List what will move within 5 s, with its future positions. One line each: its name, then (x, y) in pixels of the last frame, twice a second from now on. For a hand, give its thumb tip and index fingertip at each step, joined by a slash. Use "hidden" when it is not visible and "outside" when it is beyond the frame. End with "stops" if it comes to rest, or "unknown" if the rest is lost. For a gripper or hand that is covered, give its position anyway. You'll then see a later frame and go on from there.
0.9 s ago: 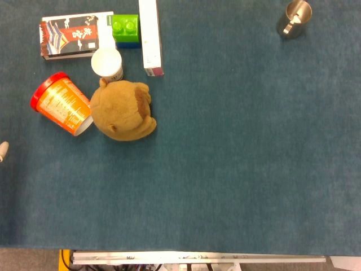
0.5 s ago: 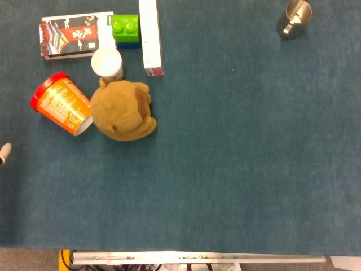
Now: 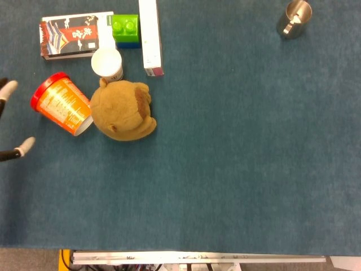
five-fingered robot hand: (33, 138)/(16, 82) (80, 128)/(75, 73) (119, 121)/(122, 67) (137, 121)/(141, 69) (140, 125)/(143, 74) (150, 121)/(154, 67) (155, 126)/(161, 73) (156, 122)/(159, 71) (149, 121)/(152, 69) (150, 114)/(150, 63) (148, 118)/(149, 66)

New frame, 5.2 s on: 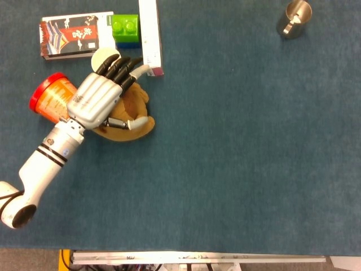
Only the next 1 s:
five-fingered robot hand: (147, 119)/(149, 67) (142, 119)/(143, 64) (89, 108)/(76, 48)

